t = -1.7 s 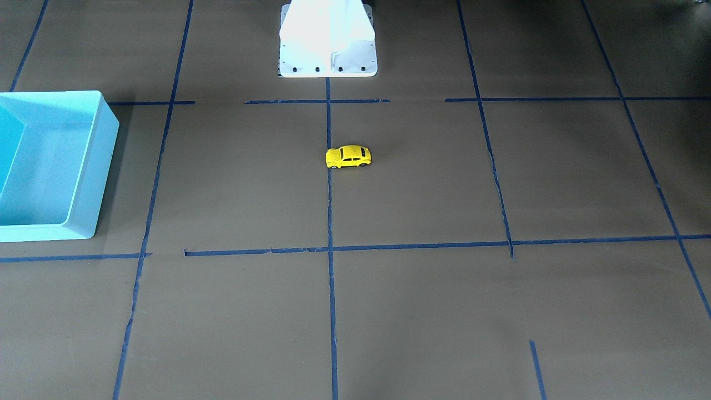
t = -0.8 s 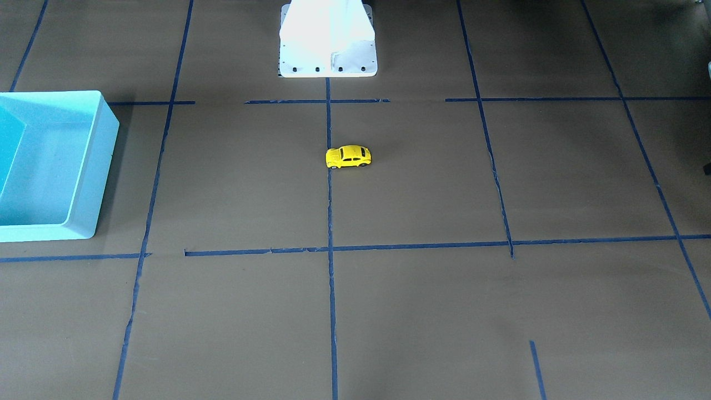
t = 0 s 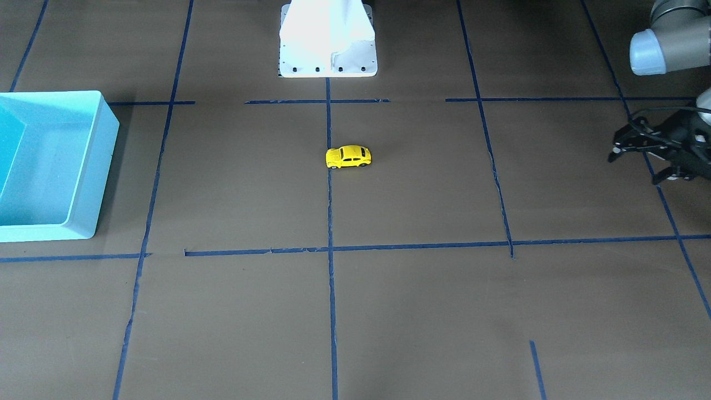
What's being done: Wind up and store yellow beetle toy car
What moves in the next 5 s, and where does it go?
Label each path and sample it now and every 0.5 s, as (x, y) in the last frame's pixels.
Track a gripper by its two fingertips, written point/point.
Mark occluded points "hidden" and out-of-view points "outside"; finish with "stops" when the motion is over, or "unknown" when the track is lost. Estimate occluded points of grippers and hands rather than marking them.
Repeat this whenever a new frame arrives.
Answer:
robot's left gripper: (640, 171)/(600, 152) (513, 162)/(485, 130) (388, 140)/(373, 104) (326, 136)/(315, 100) (329, 137)/(329, 102) (336, 142)/(339, 109) (331, 155)/(332, 124) (330, 167)/(331, 136) (330, 172)/(330, 142) stops

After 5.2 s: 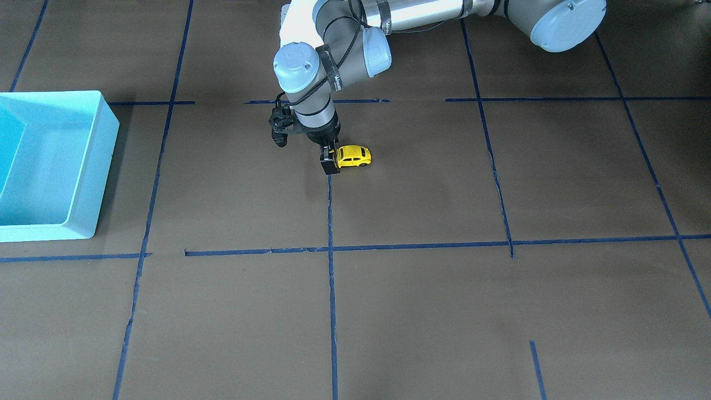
yellow beetle toy car: (349, 157) (349, 157) (344, 158) (332, 161) (314, 167) (314, 170) (315, 172) (318, 175) (323, 177) (327, 178) (332, 178)
robot's left gripper: (334, 173)/(332, 145) (334, 170)/(333, 153) (327, 173)/(326, 156) (306, 177)/(306, 159) (298, 180)/(298, 162) (298, 181)/(298, 163) (299, 184)/(300, 166) (303, 187)/(303, 169) (308, 188)/(308, 171) (312, 189)/(312, 172) (317, 192)/(317, 174)

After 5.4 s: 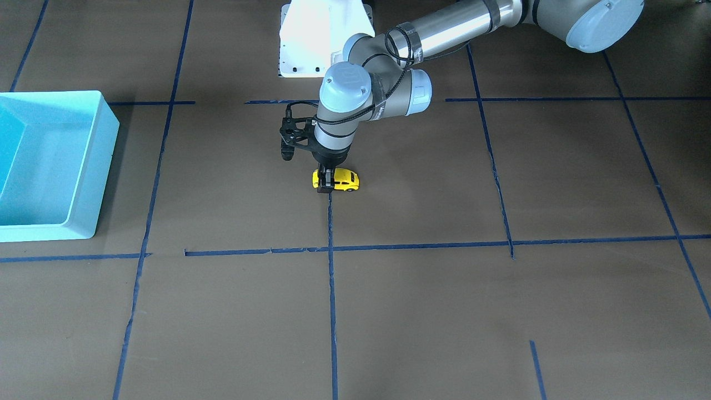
yellow beetle toy car: (336, 179) (342, 179) (348, 178) (354, 177) (360, 176) (366, 175) (372, 174) (374, 173) (374, 171) (374, 170) (301, 164)
robot's left gripper: (322, 192)/(321, 174) (327, 192)/(326, 174) (332, 191)/(331, 173) (338, 189)/(337, 171) (345, 188)/(344, 170) (350, 187)/(349, 169) (358, 186)/(356, 168) (363, 184)/(361, 167) (366, 184)/(364, 166) (366, 184)/(364, 162) (368, 187)/(365, 155)

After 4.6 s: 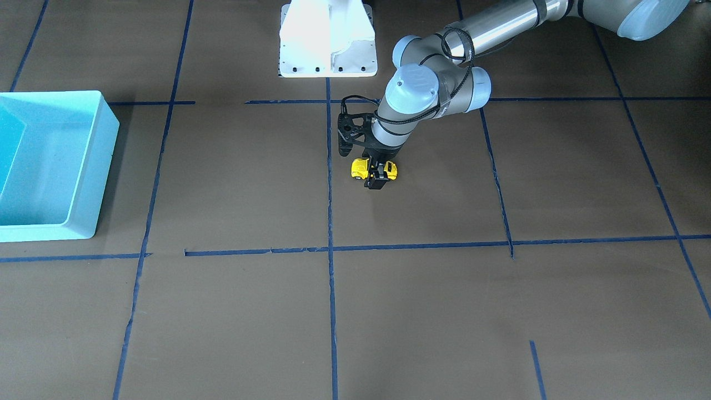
yellow beetle toy car: (374, 170) (289, 163) (204, 157) (143, 152) stops
robot's left gripper: (367, 185)/(364, 160) (368, 188)/(365, 156) (373, 190)/(368, 158) (381, 192)/(375, 159) (409, 193)/(399, 159) (457, 199)/(430, 170) (559, 206)/(519, 185) (629, 188)/(588, 174) (701, 153)/(659, 149) outside/(695, 122) outside/(702, 116)
robot's right gripper: outside outside outside outside outside outside outside outside (3, 142)/outside (58, 129)/(14, 160) (112, 127)/(86, 162)

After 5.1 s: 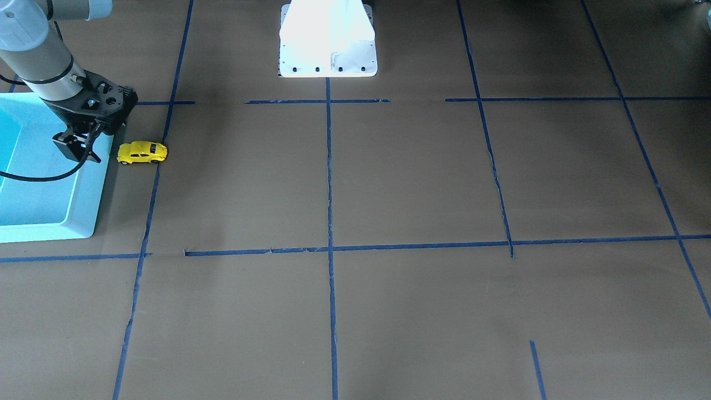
yellow beetle toy car: (142, 152) (142, 152) (142, 152) (142, 152) (142, 152) (140, 147) (124, 135) (73, 116) (58, 127) (46, 142) (35, 157)
robot's right gripper: (118, 129)/(94, 163) (143, 132)/(127, 165) (147, 135)/(136, 167) (143, 139)/(133, 170) (147, 143)/(138, 173) (146, 151)/(141, 168) (130, 127)/(124, 142) (79, 113)/(72, 130) (53, 138)/(49, 155) (39, 148)/(33, 164) (38, 158)/(33, 174)

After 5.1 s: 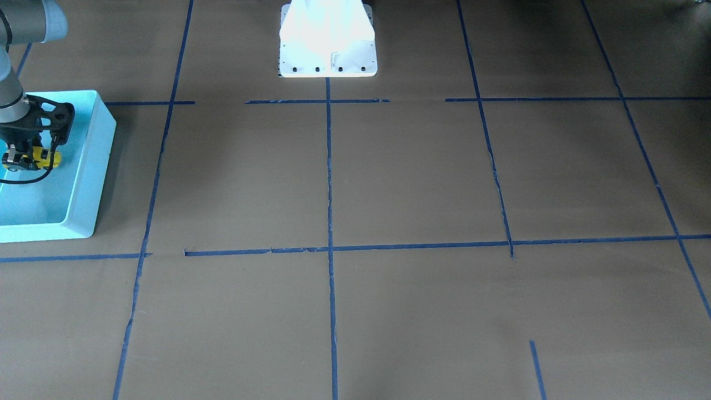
robot's right gripper: (38, 160)/(33, 176) (41, 164)/(36, 180) (45, 164)/(40, 180) (48, 156)/(40, 184) (35, 150)/(20, 183) outside outside outside outside stops

